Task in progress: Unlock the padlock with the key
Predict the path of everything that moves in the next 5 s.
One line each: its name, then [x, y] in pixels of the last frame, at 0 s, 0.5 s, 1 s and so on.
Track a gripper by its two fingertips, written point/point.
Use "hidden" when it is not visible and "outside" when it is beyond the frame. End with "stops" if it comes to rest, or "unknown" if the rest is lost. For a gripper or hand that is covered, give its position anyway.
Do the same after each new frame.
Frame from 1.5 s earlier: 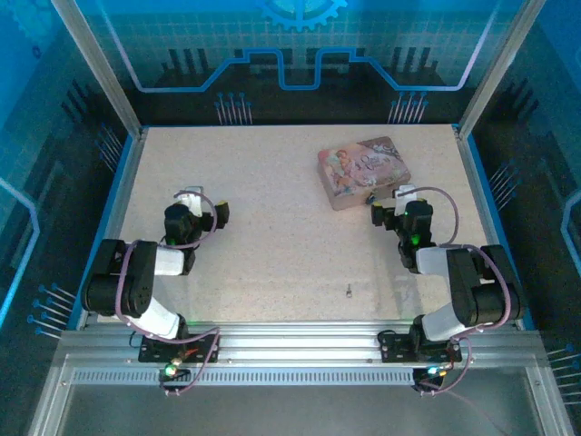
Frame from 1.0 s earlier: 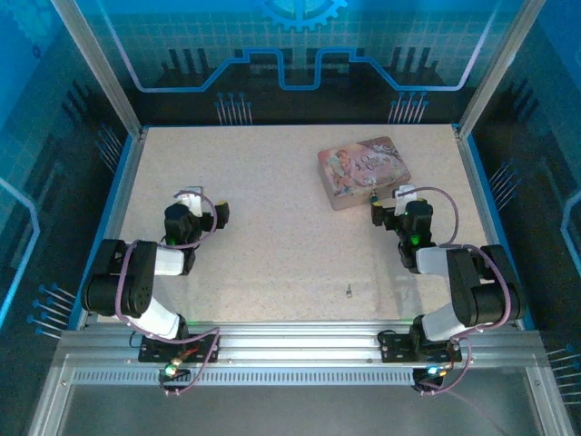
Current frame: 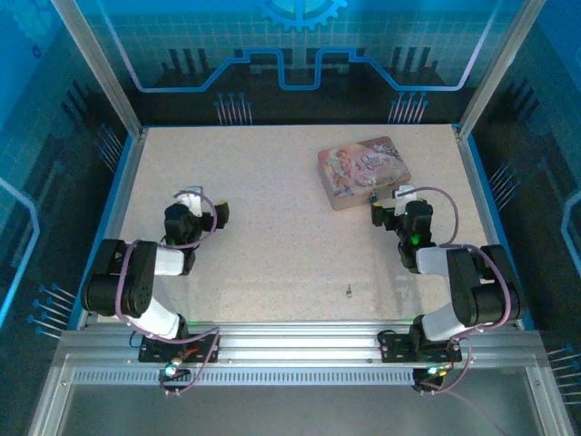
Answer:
pink illustrated tin box: [364, 173] [364, 173] [364, 173] [364, 173] [361, 173] [352, 178] [339, 186] [329, 195] [320, 203] [310, 212] [310, 212]
small blue padlock: [374, 197] [373, 198] [372, 198] [372, 198] [370, 198] [356, 204] [340, 213] [326, 223] [314, 232] [301, 241] [301, 241]
robot's left gripper: [192, 202]/[221, 202] [181, 194]/[212, 191] [209, 200]/[233, 189] [271, 201]/[291, 193] [304, 194]/[323, 185] [316, 187]/[333, 179] [304, 191]/[322, 183] [279, 203]/[298, 195] [267, 209]/[289, 200] [254, 202]/[277, 195] [265, 234]/[288, 229]
robot's right gripper: [379, 204]/[410, 200] [382, 196]/[414, 193] [391, 183]/[421, 185] [389, 168]/[415, 174] [380, 161]/[401, 168] [374, 173]/[391, 179] [364, 189]/[382, 194] [337, 216]/[357, 217] [325, 235]/[348, 233] [340, 242]/[365, 241] [344, 282]/[367, 282]

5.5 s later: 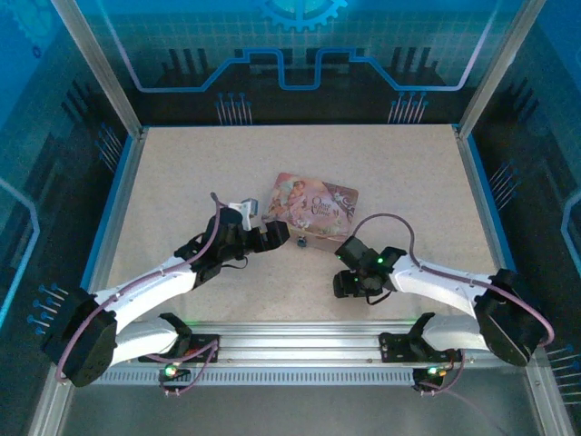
robot's left gripper: [266, 235]/[288, 229] [266, 234]/[287, 229] [266, 234]/[287, 229] [265, 235]/[287, 230] [265, 235]/[287, 230] [269, 233]/[288, 227] [283, 232]/[294, 225] [303, 232]/[311, 230] [308, 236]/[314, 236] stops
robot's right gripper: [341, 289]/[359, 288] [339, 291]/[355, 289] [344, 292]/[354, 290] [345, 293]/[351, 292] [347, 291]/[348, 291] [341, 279]/[341, 279] [326, 247]/[327, 246] [316, 248]/[316, 248] [310, 246]/[311, 245] [312, 246]/[314, 243] [317, 242]/[321, 233]

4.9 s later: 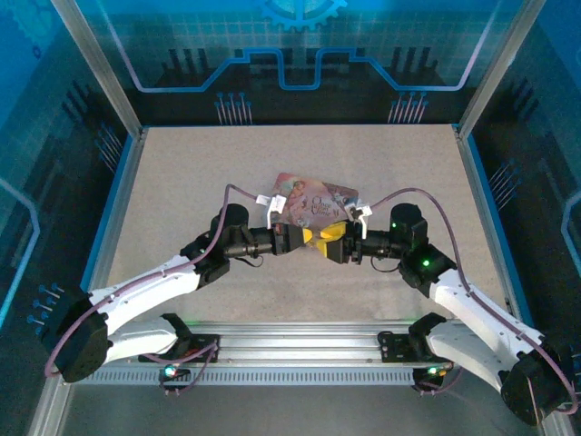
small metal key: [311, 242] [310, 240] [310, 239] [310, 239] [308, 237] [306, 238] [302, 240] stops
robot's left gripper: [311, 235]/[311, 235] [311, 233]/[311, 233] [311, 232]/[311, 232] [311, 232]/[311, 232] [310, 231]/[310, 231] [292, 232]/[304, 234] [284, 246]/[303, 251] [288, 244]/[308, 250] [289, 242]/[309, 249] [293, 243]/[310, 249] [300, 243]/[313, 249]
robot's right gripper: [318, 243]/[322, 234] [314, 245]/[317, 236] [310, 246]/[313, 240] [311, 242]/[312, 240] [313, 241]/[313, 241] [322, 241]/[322, 240] [320, 219]/[320, 219] stops

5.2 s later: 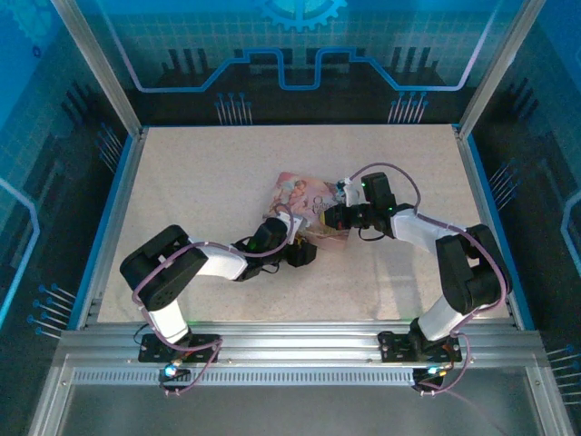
robot's right gripper: [322, 219]/[322, 219] [323, 219]/[323, 219] [323, 219]/[323, 219] [324, 219]/[324, 219] [332, 216]/[333, 215] [332, 253]/[332, 253] [326, 262]/[326, 262] [324, 254]/[324, 254] [323, 249]/[323, 248] stops

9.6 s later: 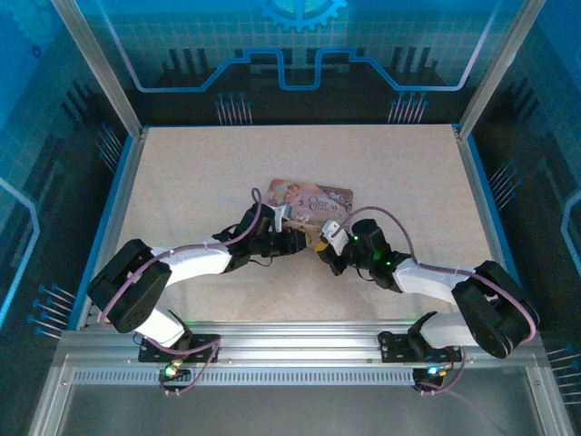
pink illustrated tin box: [309, 213] [308, 213] [307, 213] [305, 211] [303, 209] stops
robot's right gripper: [317, 248]/[317, 248] [316, 247]/[316, 247] [314, 246]/[315, 245] [315, 244]/[315, 244] [314, 242]/[314, 241] [313, 239]/[313, 239] stops

